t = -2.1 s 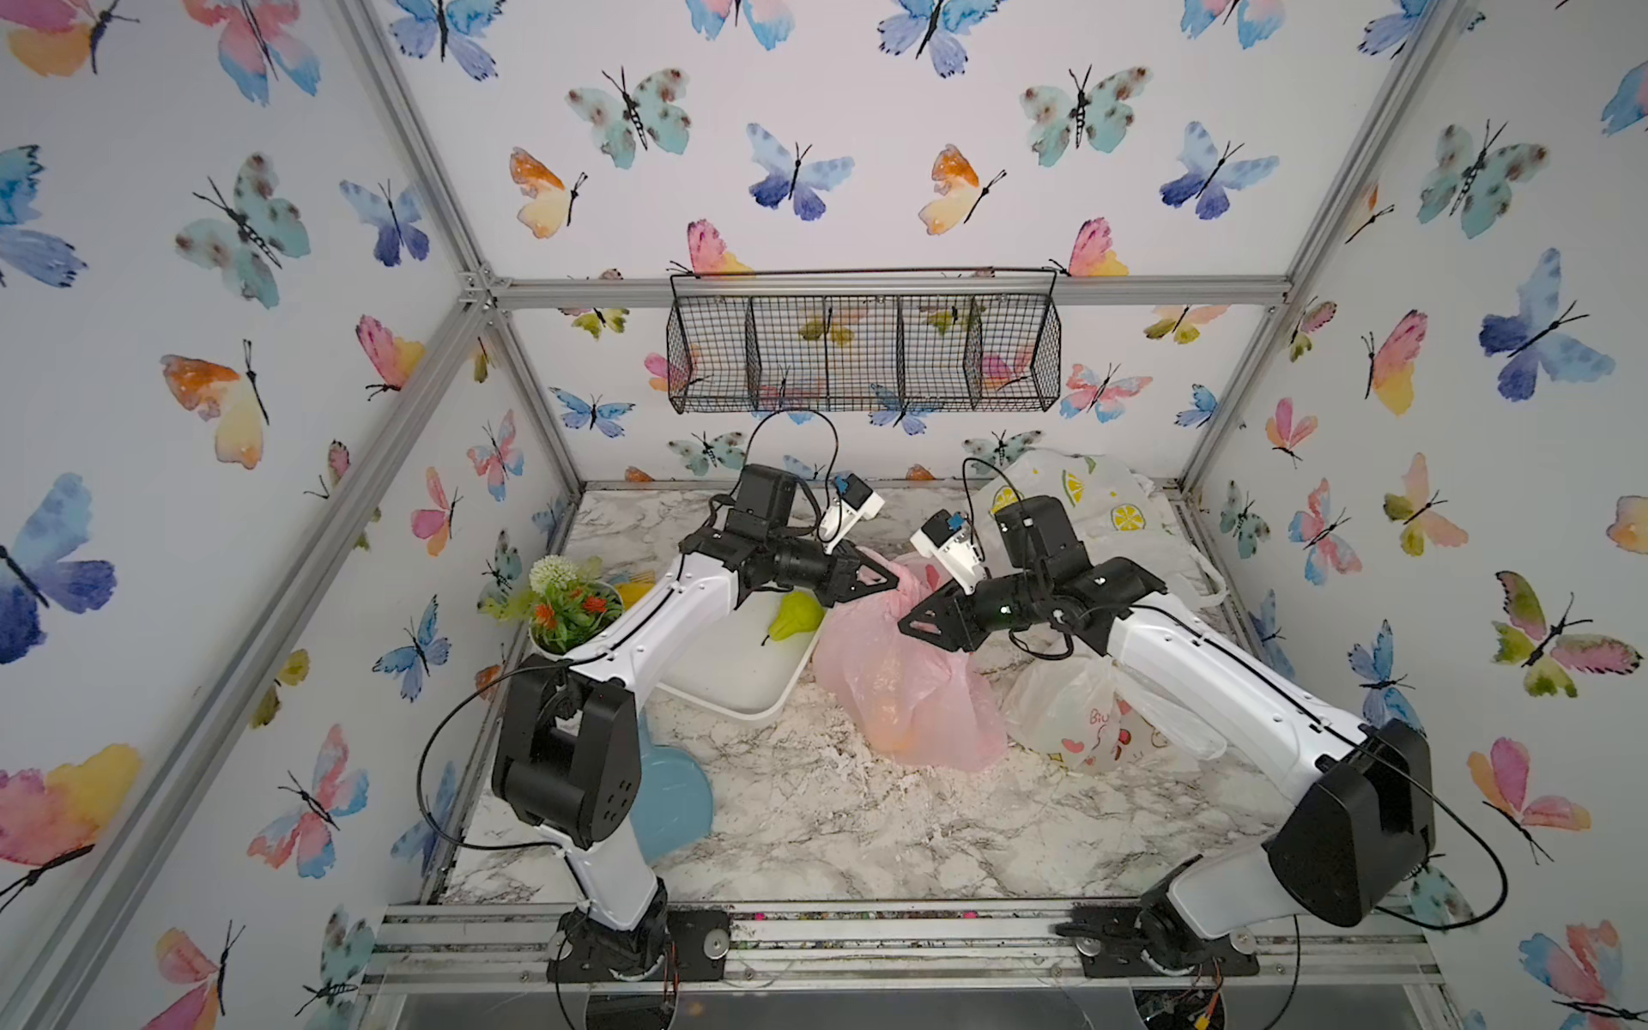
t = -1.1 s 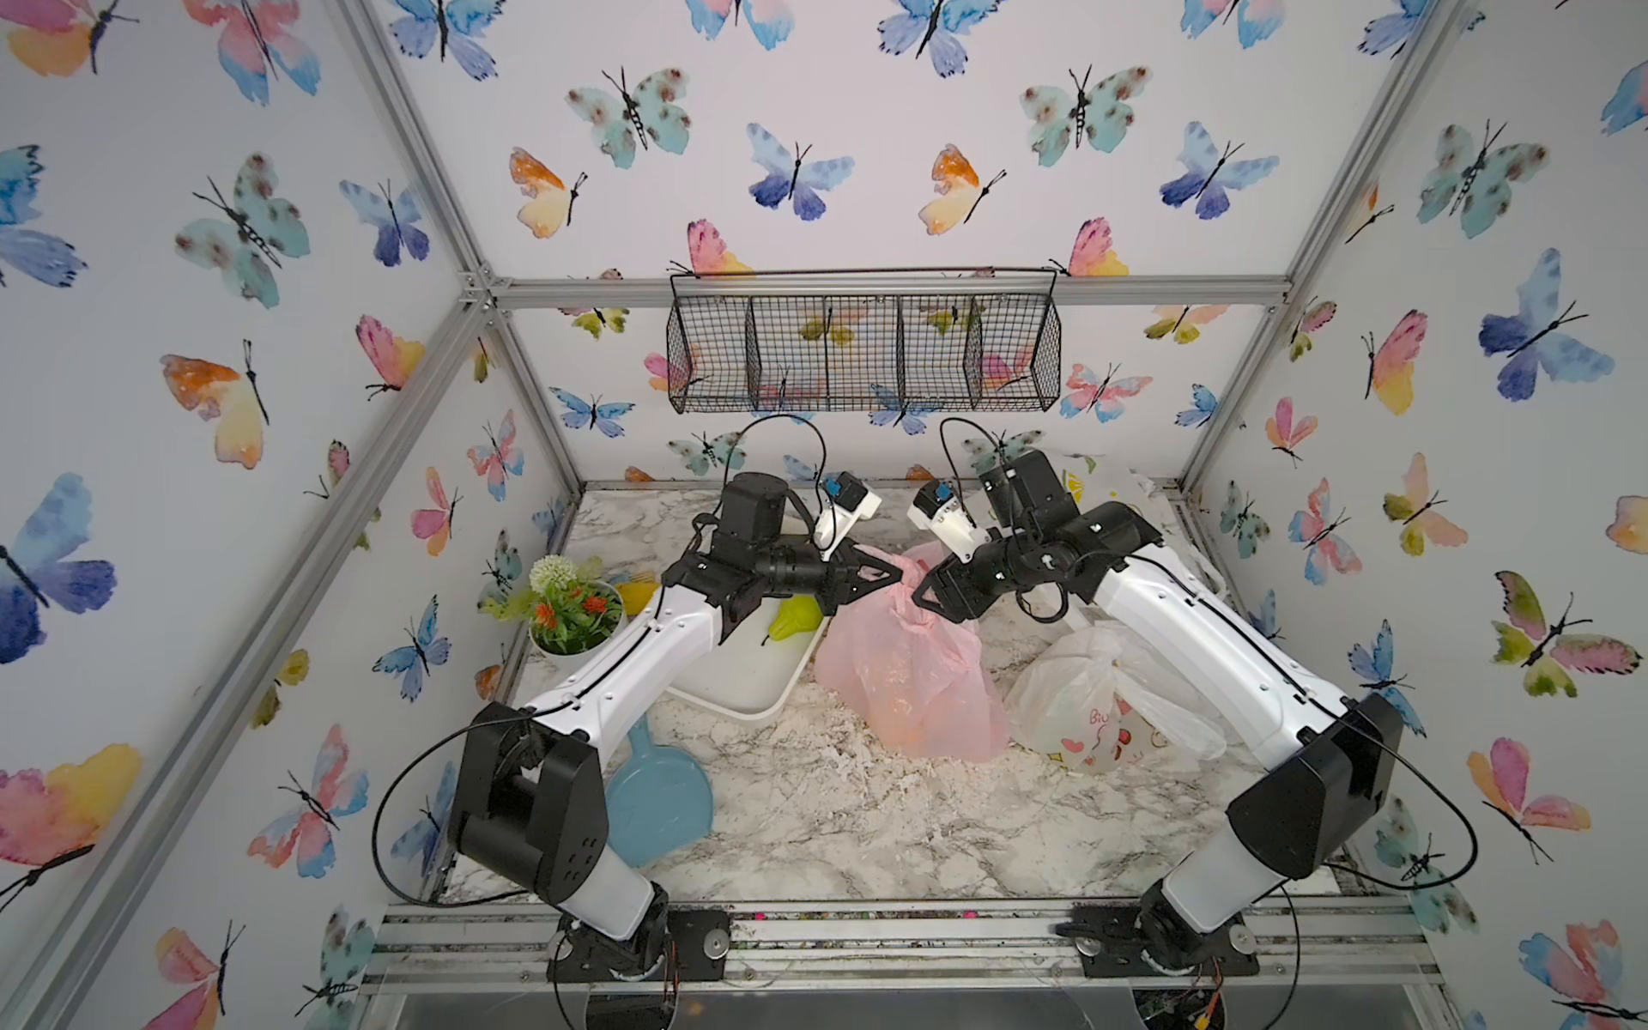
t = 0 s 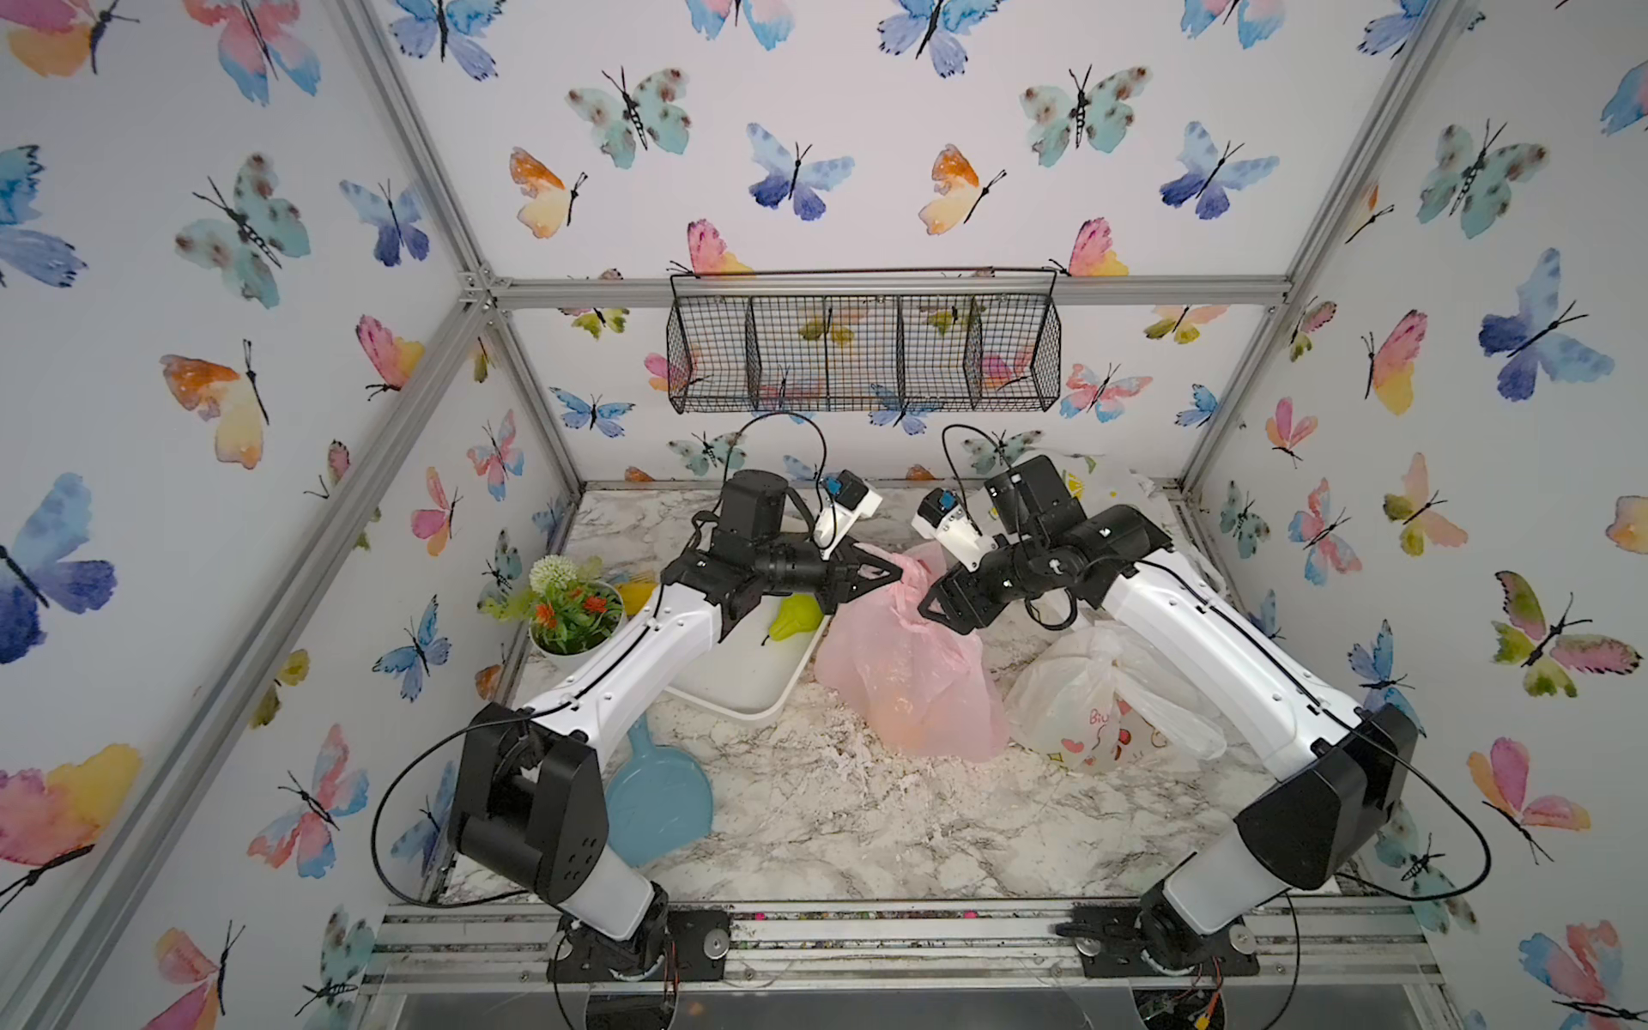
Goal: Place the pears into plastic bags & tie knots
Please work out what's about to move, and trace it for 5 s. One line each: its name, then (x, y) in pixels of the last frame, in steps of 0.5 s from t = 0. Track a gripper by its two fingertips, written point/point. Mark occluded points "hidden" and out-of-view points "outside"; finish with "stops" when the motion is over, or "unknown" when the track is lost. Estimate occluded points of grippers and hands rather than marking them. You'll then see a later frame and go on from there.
left gripper: (904, 572)/(904, 577) (906, 572)/(906, 577) (905, 586)/(905, 592) (903, 601)/(903, 608) (910, 617)/(912, 626) (908, 617)/(918, 638) (882, 608)/(892, 636) (898, 615)/(904, 637) (877, 603)/(880, 613) (891, 612)/(892, 620) (904, 609)/(904, 615)
right gripper: (919, 605)/(924, 615) (917, 600)/(922, 610) (919, 592)/(925, 603) (922, 583)/(927, 596) (928, 572)/(933, 588) (920, 572)/(927, 593) (894, 587)/(903, 602) stops

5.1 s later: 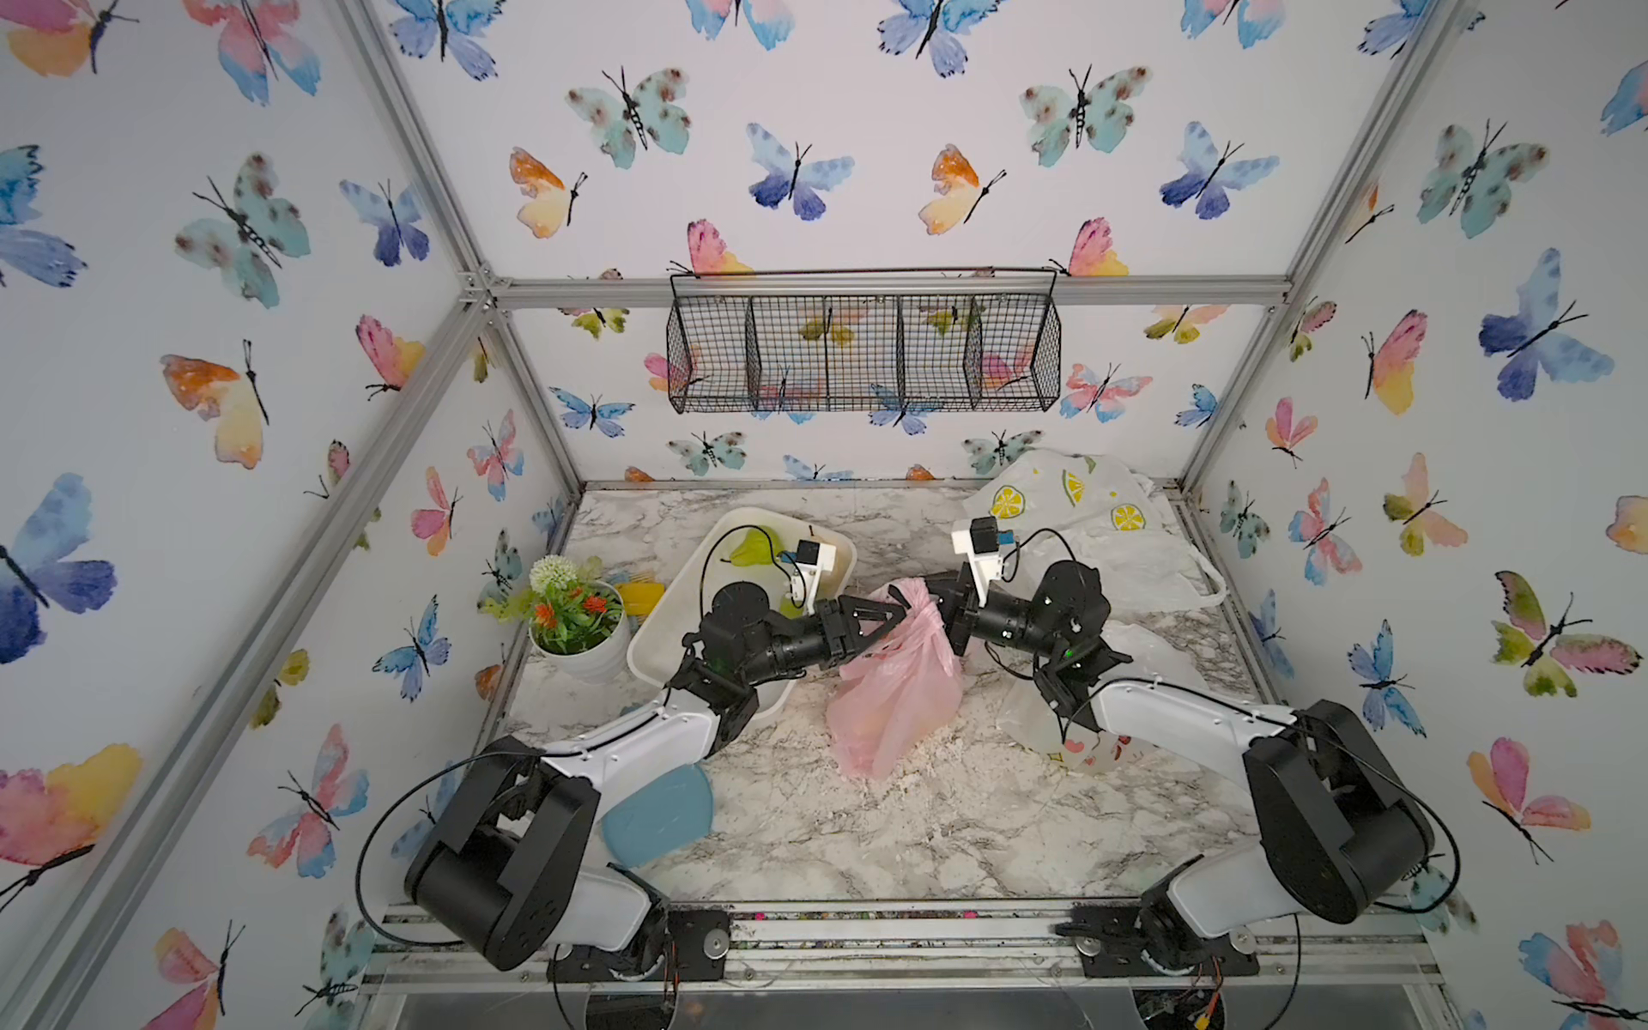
pink plastic bag: (896, 682) (896, 682) (894, 679) (893, 676) (891, 672) (895, 678) (900, 682) (961, 681) (1049, 683) stops
knotted white bag with red print: (1102, 703) (1102, 703) (1102, 703) (1102, 703) (1102, 703) (1102, 703) (1102, 703) (1133, 704) (1190, 702) (1208, 698) (1215, 698)
left gripper: (906, 608)/(906, 613) (909, 603)/(909, 610) (894, 596)/(894, 603) (878, 589)/(878, 597) (863, 582)/(863, 590) (820, 621)/(820, 628) (786, 653)/(786, 660) (864, 657)/(863, 663) (939, 638)/(938, 644) (891, 584)/(890, 590) (839, 569)/(837, 579)
right gripper: (891, 587)/(906, 605) (899, 572)/(914, 608) (910, 590)/(921, 616) (921, 608)/(928, 625) (932, 626)/(935, 633) (985, 648)/(986, 656) (1033, 665)/(1033, 673) (1098, 648)/(1099, 656) (1150, 586)/(1147, 603) (1103, 522)/(1094, 550) (1087, 554)/(1079, 572)

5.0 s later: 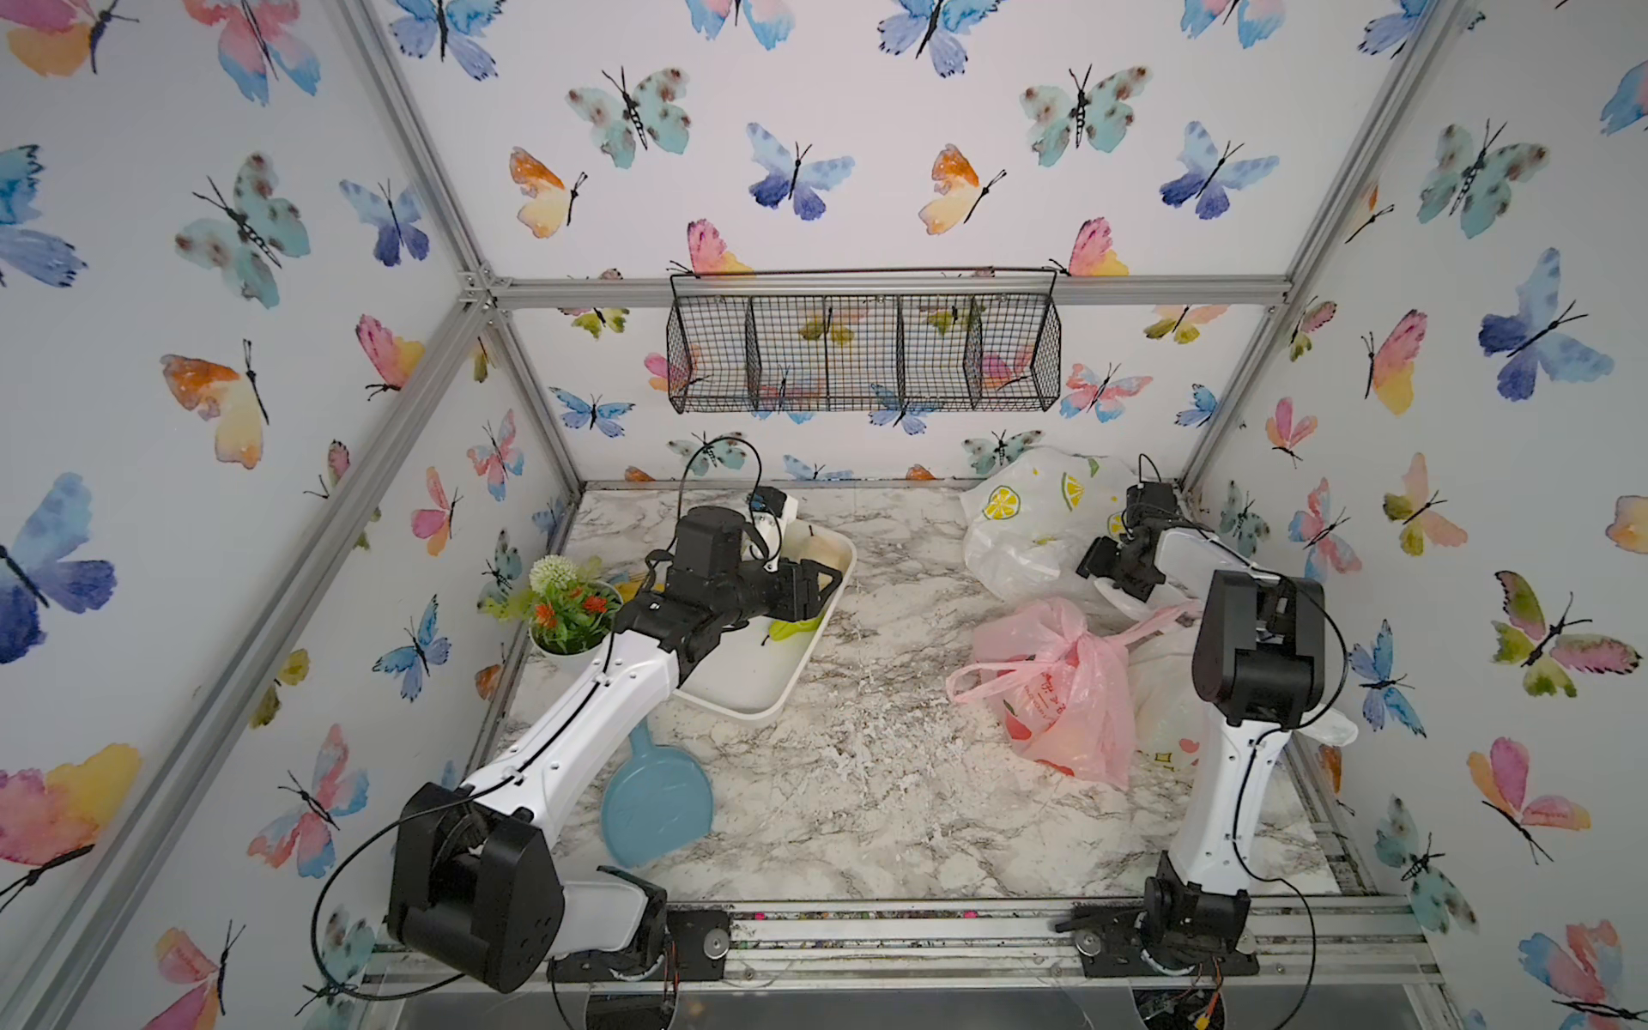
white bag with lemon print: (1074, 528) (1093, 505) (1064, 483) (962, 559) (866, 639) (858, 641) (869, 615) (884, 596) (898, 582) stops
left gripper: (839, 569)/(837, 579) (839, 569)/(837, 579) (829, 559)/(827, 567) (797, 578)/(797, 588) (767, 608)/(771, 624) (772, 641)/(780, 671) (811, 592)/(812, 606) (831, 576)/(831, 584) (846, 575)/(846, 581) (831, 577)/(831, 592) (796, 582)/(796, 613)
right gripper: (1087, 554)/(1079, 572) (1136, 500)/(1133, 510) (1027, 466)/(1028, 476) (944, 577)/(945, 586) (889, 694)/(889, 702) (884, 698)/(879, 715) (926, 613)/(900, 652) (947, 578)/(927, 611) (958, 562)/(953, 583) (954, 550)/(954, 565) (940, 541)/(940, 554)

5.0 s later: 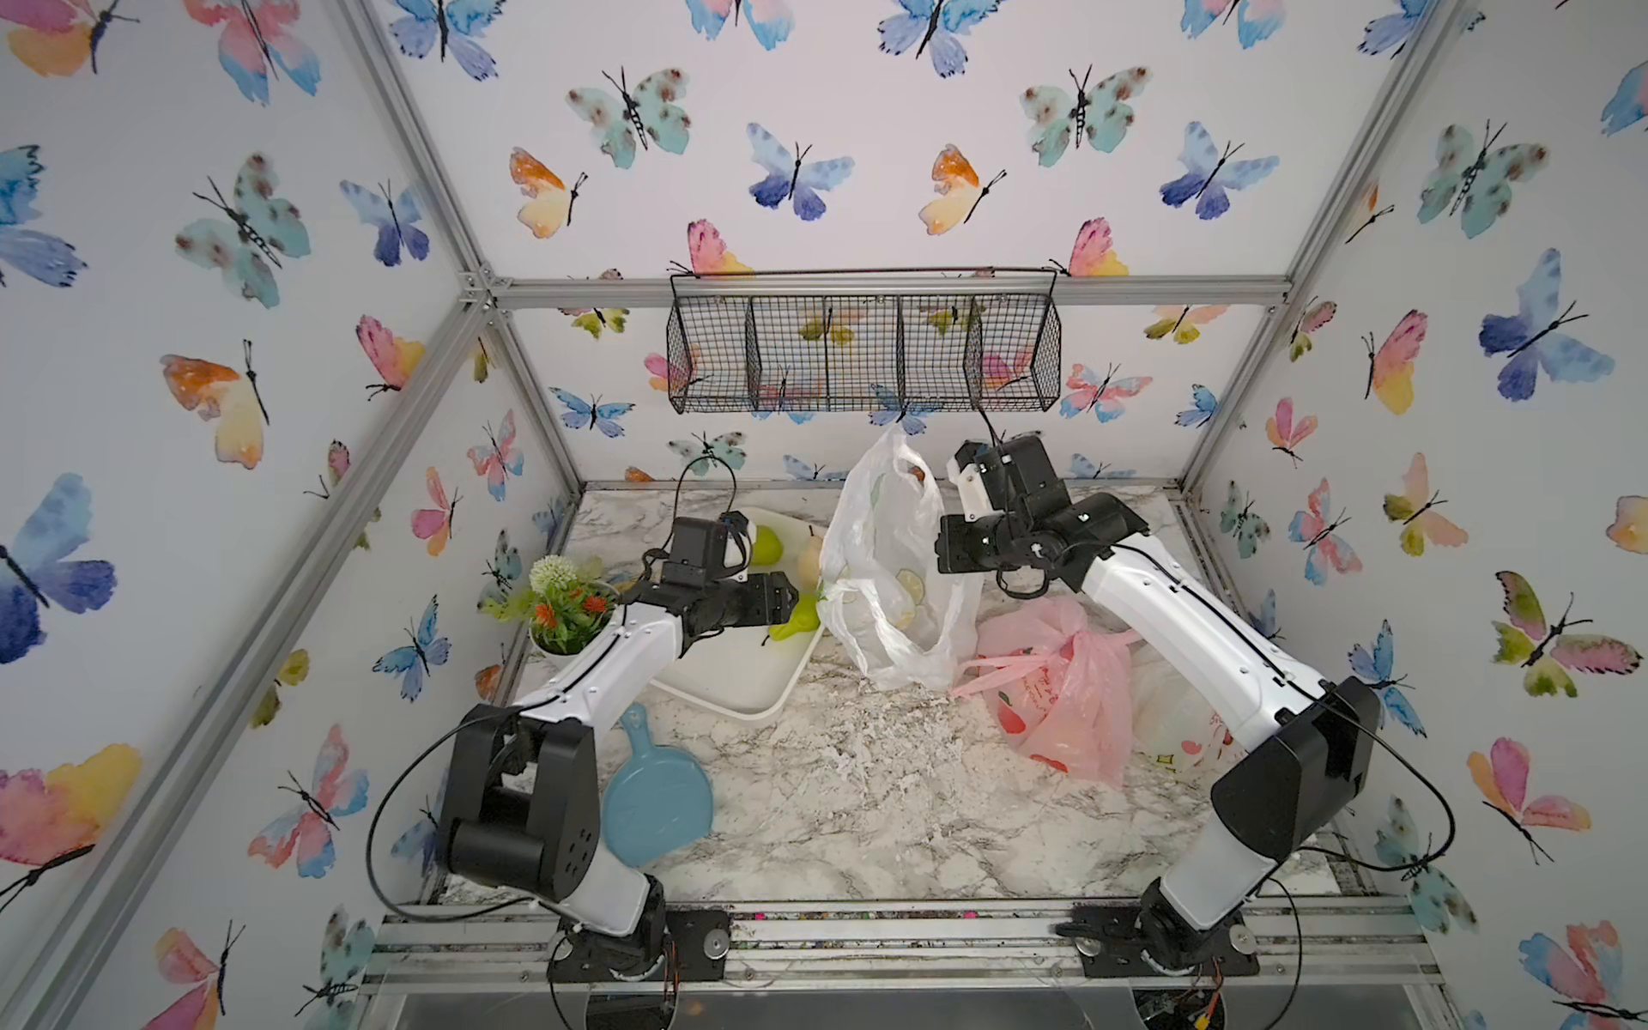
white bag with lemon print: (899, 572) (895, 572) (892, 572) (889, 576) (885, 597) (886, 614) (891, 615) stops
green pear: (796, 615) hidden (773, 530) (851, 522) (854, 594) (845, 648) (850, 646) (850, 646) (850, 646) (850, 646) (856, 664)
green pear: (757, 546) hidden hidden hidden hidden hidden (757, 546) (757, 546) hidden (827, 494) (852, 554)
left gripper: (796, 582)/(796, 613) (800, 592)/(799, 621) (790, 554)/(782, 579) (859, 529)/(849, 556) (874, 550)/(863, 578) (831, 553)/(823, 582) (779, 529)/(774, 560) (789, 526)/(784, 557) (793, 536)/(785, 566) (852, 500)/(832, 538) (875, 557)/(849, 591)

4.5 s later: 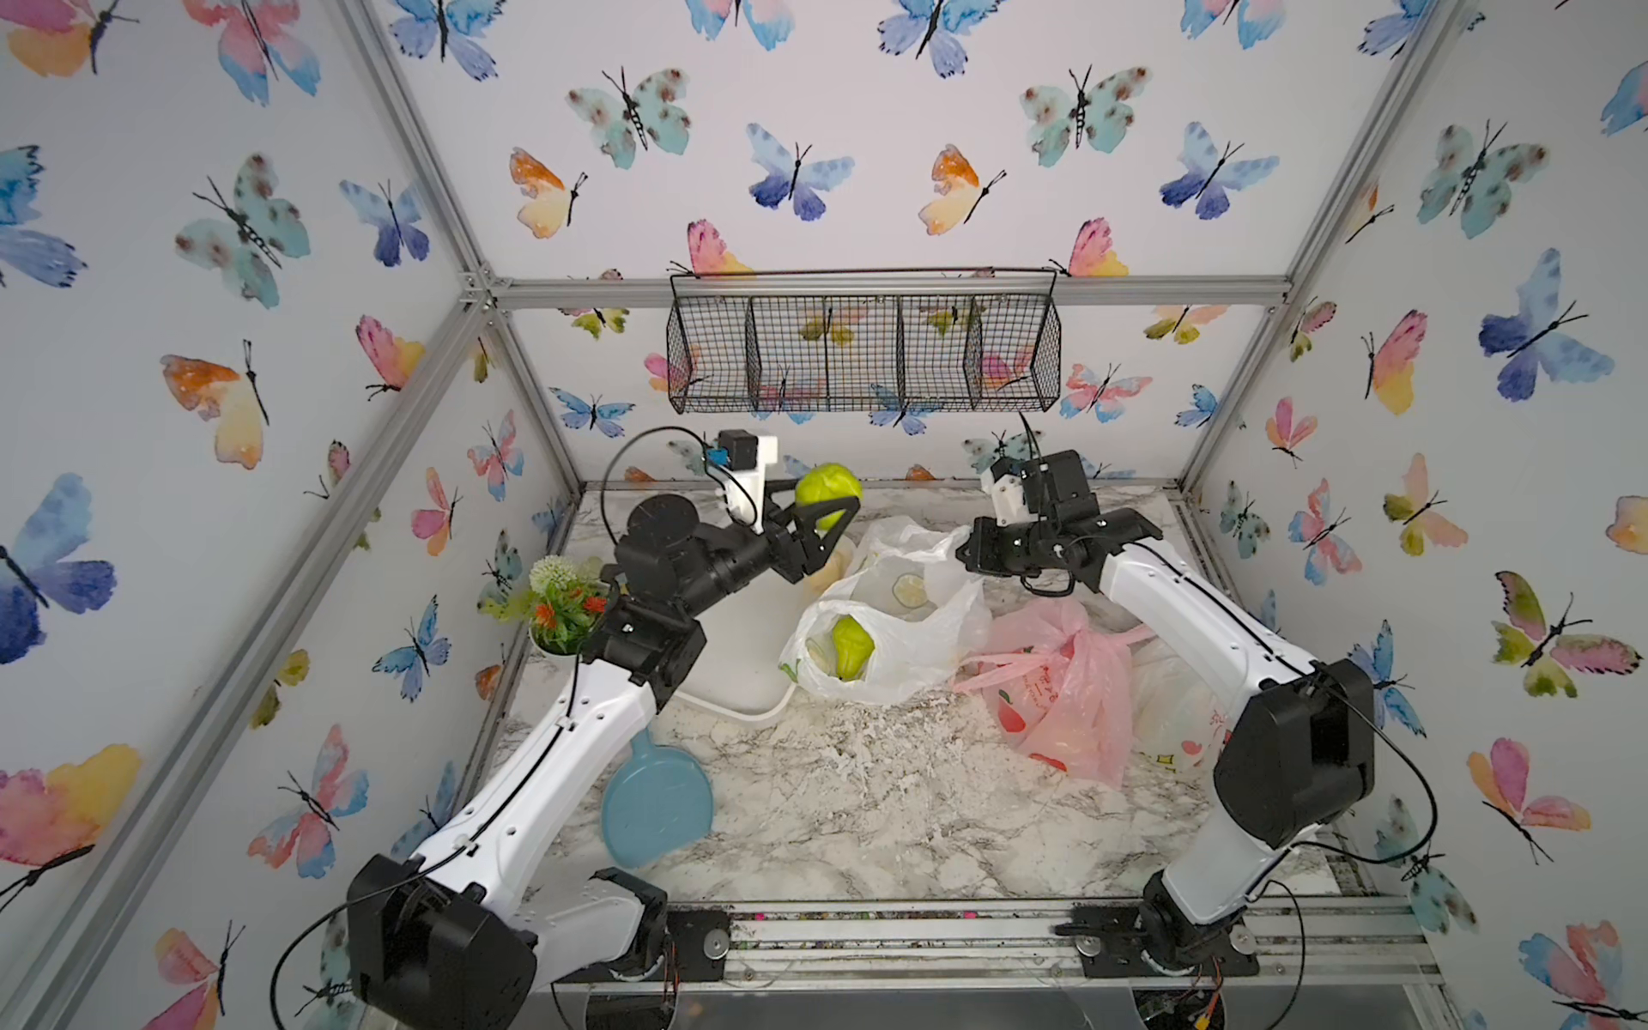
green pear: (850, 646) (856, 664) (862, 678) (863, 674) stops
green pear: (827, 494) (852, 554) (878, 607) (888, 640) (881, 650) (883, 651) (883, 651) (883, 651) (883, 649) hidden hidden
pale yellow pear: (816, 561) (816, 561) (816, 561) (816, 561) hidden (816, 564) (814, 572) (808, 564) (841, 606) (882, 621) (921, 624)
left gripper: (852, 500)/(832, 538) (875, 557)/(849, 591) (900, 609)/(872, 638) (917, 614)/(892, 641) (891, 570)/(874, 598) (827, 533)/(824, 561) (832, 537)/(828, 568) (832, 534)/(818, 570) (869, 586)/(849, 626) (902, 603)/(879, 641) (933, 606)/(906, 641)

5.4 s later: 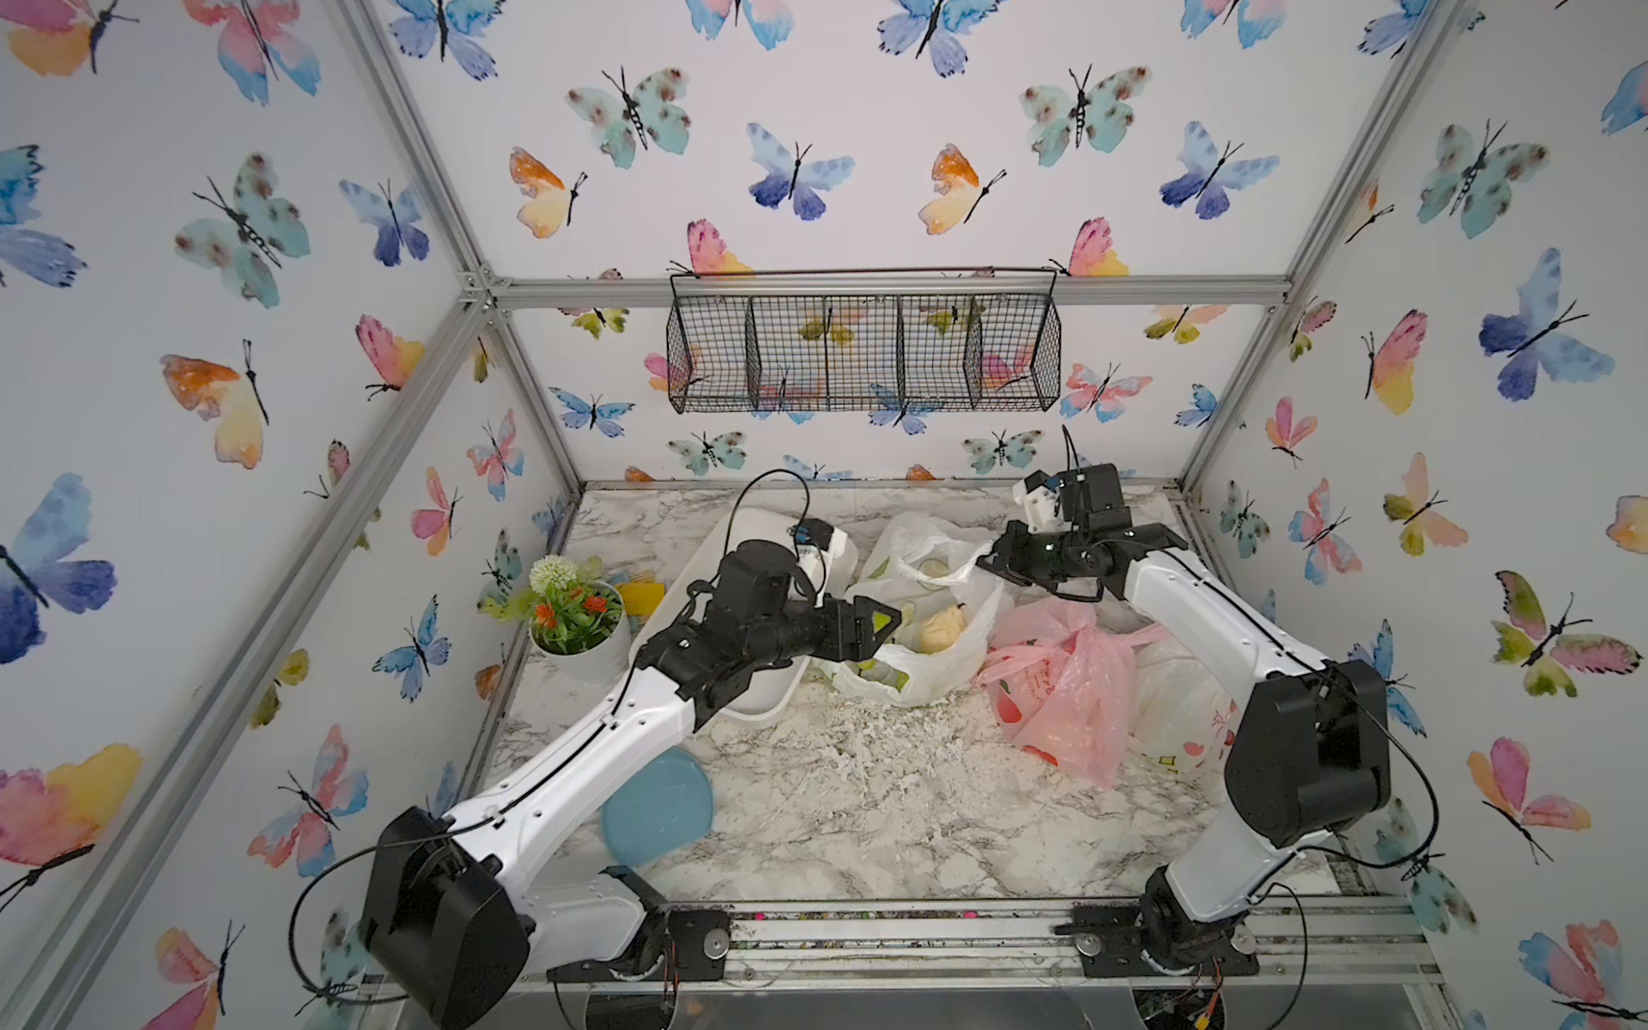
white bag with lemon print: (919, 613) (919, 613) (922, 613) (915, 612) (909, 610) (917, 582) (931, 511) (906, 595) stops
pale yellow pear: (937, 628) (937, 631) (937, 631) (935, 632) (932, 633) (932, 605) (942, 492) hidden hidden hidden hidden
left gripper: (901, 613)/(875, 649) (904, 628)/(868, 664) (896, 633)/(883, 649) (892, 637)/(882, 650) (888, 641)/(881, 651) (893, 583)/(889, 594) (900, 439)/(900, 449) (896, 495)/(896, 503) stops
right gripper: (976, 559)/(979, 566) (963, 559)/(966, 566) (966, 548)/(968, 559) (905, 546)/(909, 556) (845, 543)/(850, 554) (882, 487)/(885, 497) (1031, 364)/(1030, 374) (997, 471)/(997, 483) (977, 460)/(974, 478) (893, 539)/(871, 565) (870, 543)/(852, 559)

